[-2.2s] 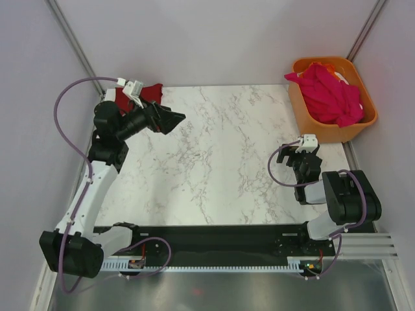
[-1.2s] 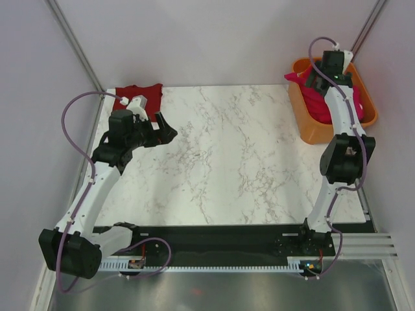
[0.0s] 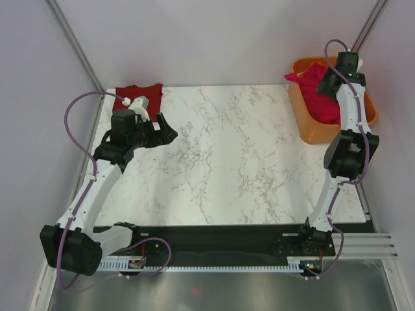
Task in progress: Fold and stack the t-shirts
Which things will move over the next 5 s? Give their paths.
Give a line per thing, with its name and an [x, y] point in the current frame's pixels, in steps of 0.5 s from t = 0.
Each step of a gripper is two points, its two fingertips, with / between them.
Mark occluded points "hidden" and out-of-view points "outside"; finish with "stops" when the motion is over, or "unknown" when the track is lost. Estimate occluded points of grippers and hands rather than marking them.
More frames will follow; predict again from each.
crimson t-shirt: [328, 95] [326, 93] [299, 103] [248, 124] [248, 124] [247, 123] [240, 123] [206, 135] [202, 136] [202, 136] [199, 140]
robot's left gripper: [158, 136]/[176, 133] [158, 137]/[176, 134] [156, 136]/[175, 133] [151, 136]/[170, 132] [168, 144]/[186, 141] [162, 141]/[182, 138] [156, 145]/[176, 143] [147, 150]/[166, 145] [168, 188]/[184, 182] [182, 182]/[192, 178] [175, 133]/[175, 133]
robot's right gripper: [322, 94]/[337, 100] [326, 100]/[326, 100] [258, 58]/[262, 58] [247, 100]/[269, 99] [230, 155]/[247, 152] [224, 152]/[241, 149] [220, 149]/[220, 149] [166, 141]/[184, 137] [219, 138]/[239, 135] [252, 142]/[273, 143] [260, 141]/[280, 145]

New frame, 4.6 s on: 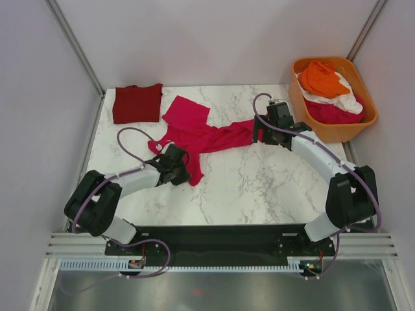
crimson t-shirt: [202, 136] [197, 141] [192, 146] [191, 147] [191, 146] [192, 145] [194, 162] [216, 182] [222, 168] stops
robot's left gripper: [189, 178]/[189, 178] [151, 111]/[151, 111] [148, 149]/[148, 149] [146, 155]/[146, 155] [145, 155]/[145, 155] [122, 135]/[122, 135] [65, 142]/[65, 142] [163, 97]/[163, 97] [153, 99]/[170, 94] [155, 97]/[173, 93] [164, 123]/[178, 120]
robot's right gripper: [255, 139]/[275, 141] [258, 146]/[278, 151] [246, 149]/[262, 154] [229, 150]/[237, 153] [229, 156]/[229, 156] [243, 115]/[243, 115] [315, 128]/[315, 128] [263, 107]/[263, 107] [255, 95]/[274, 101] [256, 131]/[275, 135] [256, 117]/[274, 121]

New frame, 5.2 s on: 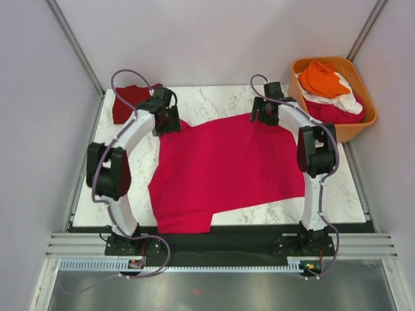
robot's left gripper: [164, 134]/[178, 131] [162, 183]/[174, 179] [170, 176]/[175, 174] [170, 177]/[170, 177] [156, 167]/[172, 159] [166, 116]/[172, 112] [174, 125]/[180, 122] [175, 126]/[180, 123] [173, 130]/[180, 126] [173, 131]/[179, 128] [176, 129]/[176, 129]
robot's right gripper: [252, 121]/[266, 124] [258, 124]/[260, 124] [260, 124]/[260, 124] [270, 91]/[287, 95] [266, 95]/[285, 99] [234, 145]/[253, 145] stops

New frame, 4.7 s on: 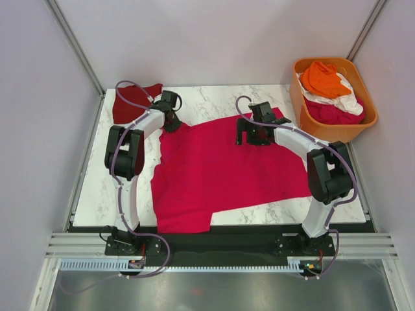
robot's left gripper: [175, 130]/[177, 129] [176, 125]/[176, 125] [177, 86]/[193, 77] [171, 100]/[186, 97] [179, 114]/[188, 114] [177, 111]/[186, 112] [177, 114]/[186, 115] [174, 115]/[178, 115] stops
robot's right gripper: [237, 143]/[255, 144] [237, 144]/[255, 145] [235, 144]/[254, 145] [221, 143]/[239, 142] [226, 149]/[245, 146] [227, 149]/[246, 147] [228, 150]/[246, 147] stops

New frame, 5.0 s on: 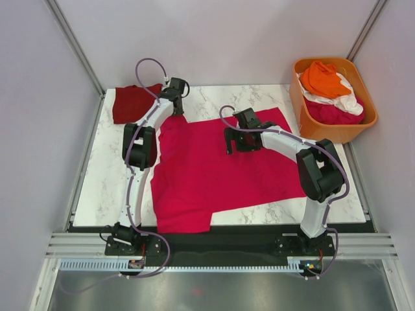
crimson t-shirt: [223, 166] [223, 166] [223, 166] [223, 166] [223, 166] [223, 166] [223, 166] [222, 157] [221, 152] stops
robot's left gripper: [172, 114]/[176, 114] [172, 113]/[174, 113] [168, 110]/[168, 110] [111, 105]/[129, 103] [154, 172]/[170, 166] [173, 209]/[188, 205] [171, 220]/[187, 215] [168, 188]/[181, 181] [156, 170]/[171, 159] [150, 203]/[167, 191] [143, 206]/[160, 192]
robot's right gripper: [228, 153]/[246, 150] [228, 153]/[246, 151] [228, 153]/[246, 150] [222, 153]/[240, 151] [235, 154]/[254, 154] [270, 153]/[289, 161] [261, 157]/[280, 164] [249, 141]/[265, 149] [253, 140]/[269, 148] [259, 151]/[277, 158] [264, 155]/[281, 163]

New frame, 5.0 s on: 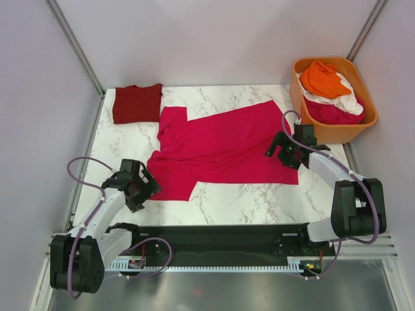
robot's left gripper: [143, 206]/[160, 192] [143, 206]/[159, 191] [142, 201]/[156, 186] [130, 122]/[144, 115] [142, 77]/[145, 80] [133, 157]/[149, 143] [136, 197]/[152, 183] [135, 209]/[151, 194] [136, 209]/[152, 194] [135, 205]/[151, 190] [134, 200]/[150, 185]
robot's right gripper: [265, 155]/[281, 163] [265, 156]/[282, 165] [263, 155]/[279, 163] [258, 150]/[272, 159] [256, 148]/[270, 156] [258, 149]/[272, 156] stops

